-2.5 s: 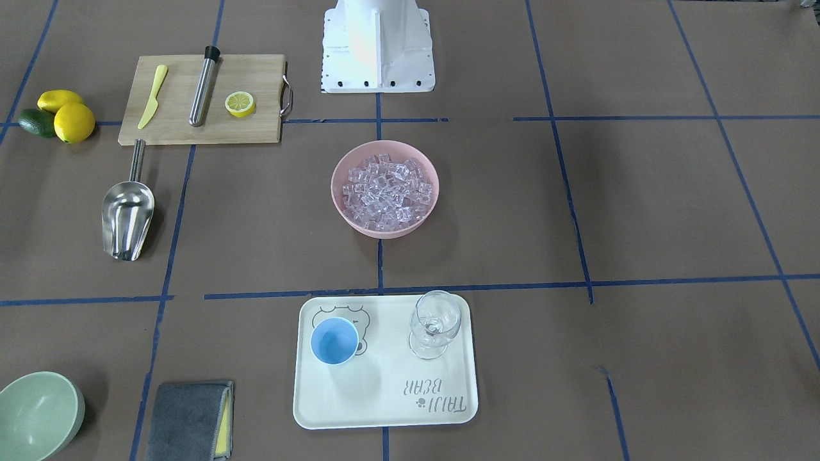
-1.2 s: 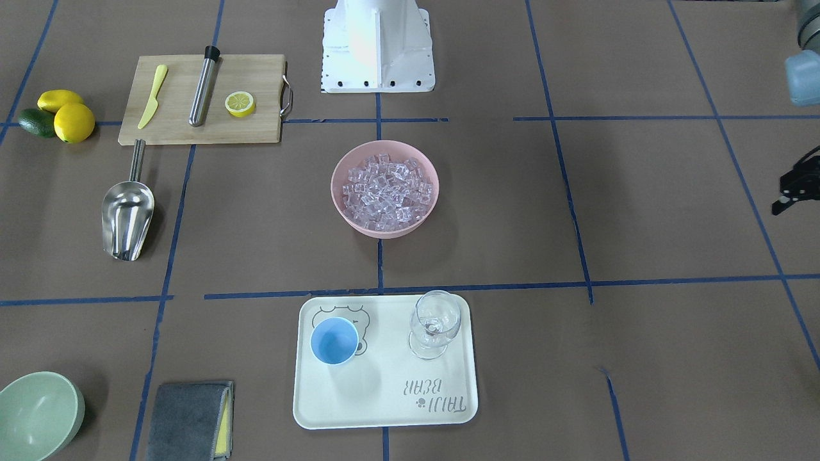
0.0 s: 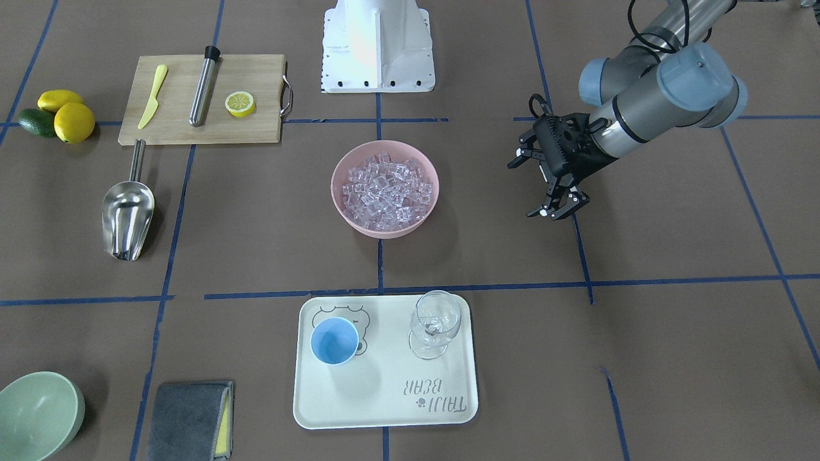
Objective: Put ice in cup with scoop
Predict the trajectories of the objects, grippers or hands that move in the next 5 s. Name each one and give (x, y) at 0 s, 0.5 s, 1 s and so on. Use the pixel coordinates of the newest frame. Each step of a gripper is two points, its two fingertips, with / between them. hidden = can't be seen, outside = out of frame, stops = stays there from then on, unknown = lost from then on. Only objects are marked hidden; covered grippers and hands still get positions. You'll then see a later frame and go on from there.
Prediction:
metal scoop: (129, 209) (129, 209) (129, 209) (129, 209) (129, 209) (126, 210) (121, 212) (106, 211) (90, 209) (107, 214) (148, 214)
robot's left gripper: (525, 215)/(509, 171) (519, 217)/(506, 174) (515, 217)/(503, 173) (511, 215)/(499, 171) stops
robot's right gripper: outside (93, 189)/(46, 191) (152, 159)/(107, 159) (163, 158)/(119, 157) (156, 161)/(126, 162) (154, 162)/(132, 163) (144, 165)/(134, 166) (124, 168)/(114, 169) (114, 161)/(103, 165) (117, 171)/(105, 177) (141, 184)/(129, 189)

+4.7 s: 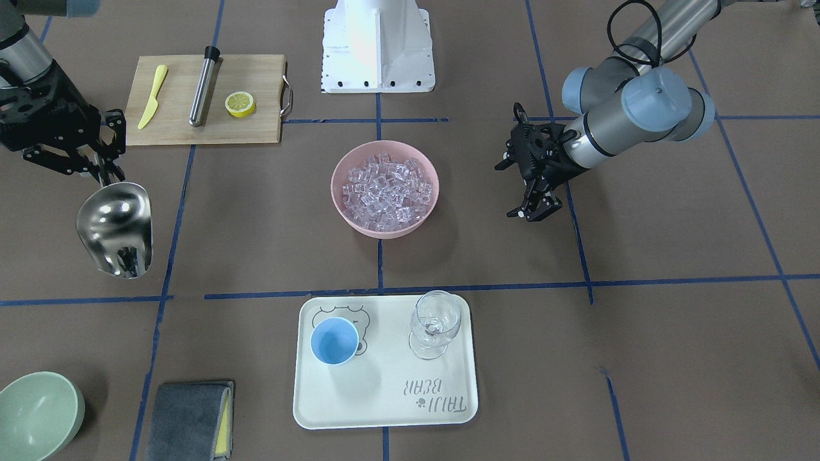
metal scoop: (114, 216) (172, 212) (202, 199) (229, 184) (256, 170) (280, 165) (300, 164) (311, 163) (312, 161) (317, 166) (323, 175)
robot's left gripper: (509, 216)/(498, 173) (508, 217)/(497, 174) (508, 218)/(497, 175) (501, 218)/(491, 175) (483, 211)/(476, 168) (475, 210)/(468, 168) (468, 211)/(462, 169) (457, 208)/(453, 167) (453, 215)/(449, 174) (448, 216)/(444, 176) (445, 215)/(441, 175)
robot's right gripper: (122, 179)/(109, 184) (152, 180)/(140, 186) (187, 155)/(176, 162) (190, 146)/(181, 153) (187, 144)/(181, 153) (196, 140)/(192, 150) (240, 142)/(239, 151) (245, 138)/(243, 148) (246, 136)/(246, 146) (253, 146)/(252, 156) (265, 151)/(265, 162)

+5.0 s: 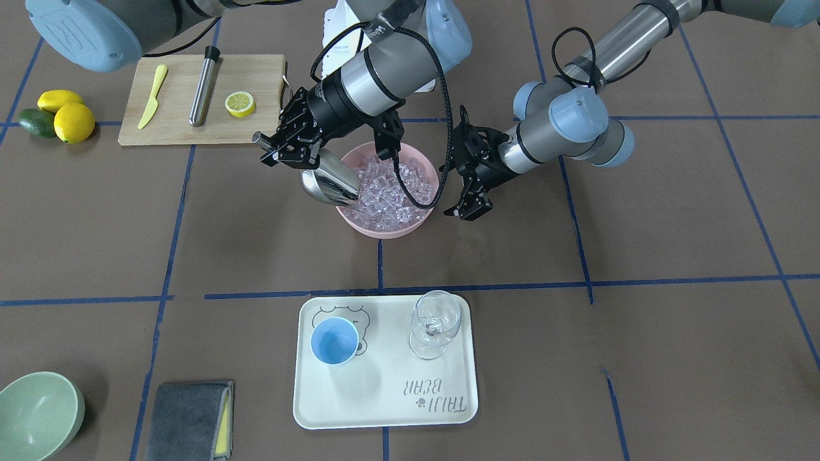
metal scoop: (323, 175) (325, 172) (327, 169) (335, 173) (343, 180) (347, 184) (347, 185) (347, 186) (350, 187) (354, 186) (359, 186)
robot's right gripper: (265, 151)/(265, 162) (267, 145)/(268, 156) (274, 145)/(275, 156) (282, 152)/(283, 162) (288, 166)/(290, 176) (288, 180)/(289, 189) (282, 185)/(283, 194) (287, 193)/(287, 201) (296, 195)/(296, 202) stops

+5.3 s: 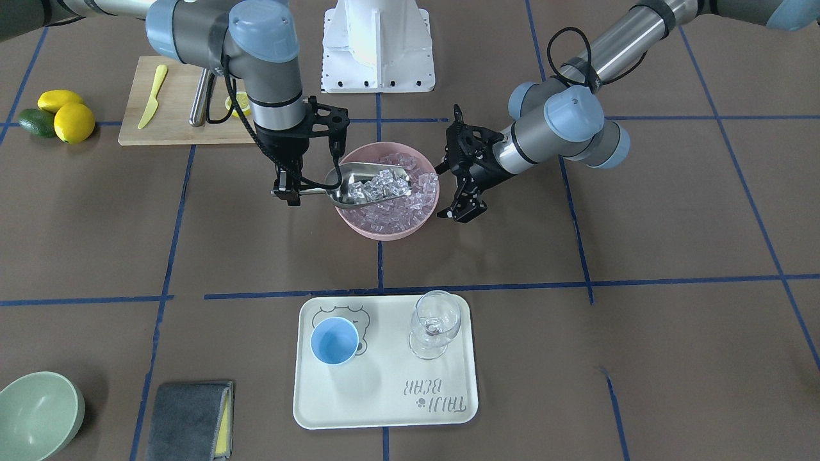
metal scoop: (361, 186) (335, 190) (309, 195) (263, 215) (218, 238) (234, 254) (265, 265) (283, 273) (289, 277) (286, 274) (282, 272)
portion of clear ice cubes: (377, 188) (346, 194) (315, 200) (269, 222) (226, 246) (243, 260) (270, 270) (290, 284) (303, 302) (316, 318) (330, 335)
robot's left gripper: (439, 217)/(434, 177) (449, 227)/(443, 186) (519, 265)/(501, 224) (631, 295)/(593, 254) (768, 281)/(710, 248) outside/(776, 213) outside/(800, 198) stops
robot's right gripper: (296, 196)/(295, 204) (292, 196)/(289, 205) (264, 194)/(258, 204) (200, 192)/(189, 200) (184, 193)/(171, 201) (200, 201)/(188, 207) (235, 207)/(224, 213) (246, 206)/(234, 213) (247, 205)/(235, 211) (241, 199)/(229, 205) (241, 195)/(228, 201)

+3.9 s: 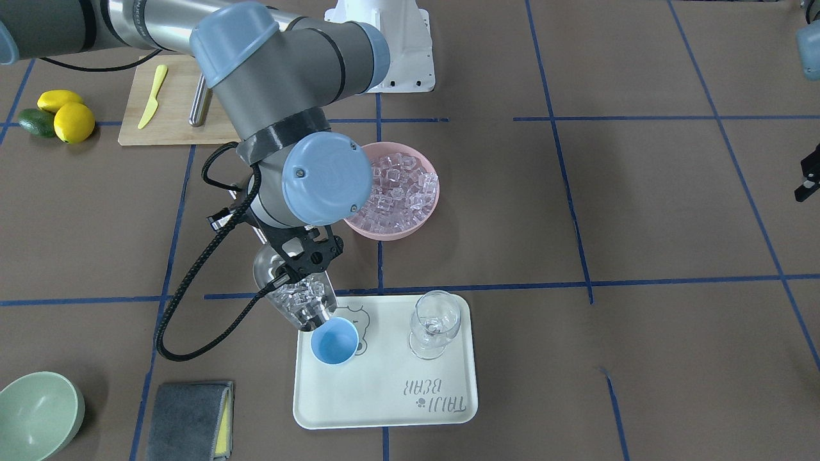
metal scoop: (290, 278) (286, 275) (283, 272) (262, 269) (180, 261) (99, 254) (35, 245) (51, 226) (67, 207) (82, 192) (89, 199)
portion of clear ice cubes: (300, 298) (313, 315) (327, 331) (337, 343) stops
robot's right gripper: (248, 205)/(236, 211) (242, 200)/(229, 206) (240, 195)/(228, 201) (241, 195)/(229, 201) (200, 190)/(186, 195) (83, 181)/(66, 184) (39, 154)/(24, 153) (58, 147)/(46, 145) (102, 140)/(90, 139) (116, 143)/(105, 142) (126, 159)/(115, 158)

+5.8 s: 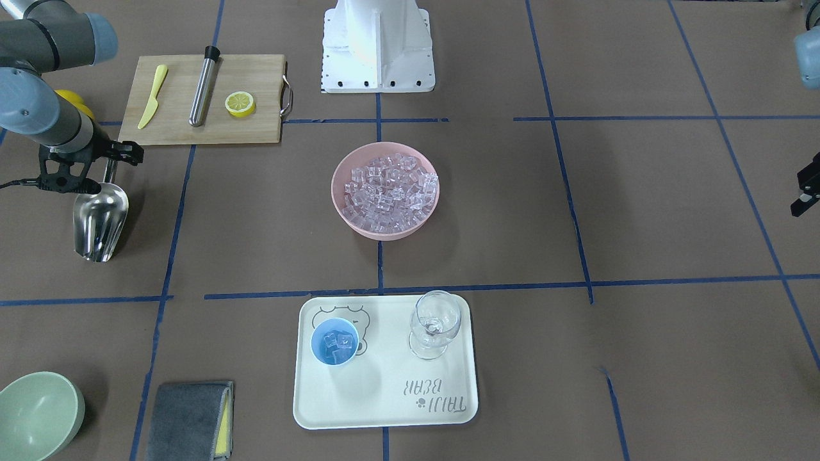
robot's left gripper: outside/(797, 214) outside/(799, 215) outside/(815, 216) outside outside outside outside stops
robot's right gripper: (140, 161)/(92, 157) (88, 183)/(35, 182) outside outside outside outside outside outside outside stops

